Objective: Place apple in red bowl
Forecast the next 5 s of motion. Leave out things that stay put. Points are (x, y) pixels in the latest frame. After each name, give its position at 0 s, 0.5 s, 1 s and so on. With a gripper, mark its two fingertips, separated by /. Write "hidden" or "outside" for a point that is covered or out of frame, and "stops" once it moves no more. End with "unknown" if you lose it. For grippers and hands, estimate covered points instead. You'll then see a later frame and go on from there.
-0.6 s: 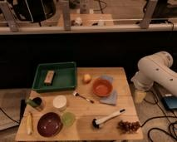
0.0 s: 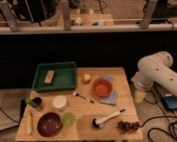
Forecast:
robot's right gripper: (136, 101)/(131, 82) (136, 101)/(131, 82) (136, 101)/(131, 82) (126, 99)/(121, 80) (123, 98)/(117, 79) (120, 96)/(113, 78) (117, 94)/(110, 76) (113, 92)/(107, 75) (110, 91)/(103, 75) (109, 90)/(102, 74) (107, 89)/(100, 73)

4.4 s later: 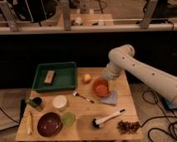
robot's right gripper: (109, 90)/(102, 74) (107, 89)/(100, 74) (106, 89)/(98, 74) (105, 88)/(97, 74) (104, 87)/(96, 73) (103, 86)/(95, 72) (102, 85)/(93, 72) (100, 84)/(92, 71) (99, 84)/(90, 70) (97, 83)/(88, 70) (95, 83)/(86, 71)

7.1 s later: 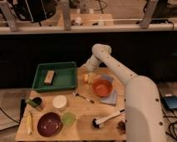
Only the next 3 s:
robot's right gripper: (88, 83)/(80, 70) (87, 84)/(80, 71) (87, 85)/(79, 72) (88, 84)/(79, 71) (89, 83)/(79, 72) (87, 81)/(81, 76) (84, 78)/(83, 77)

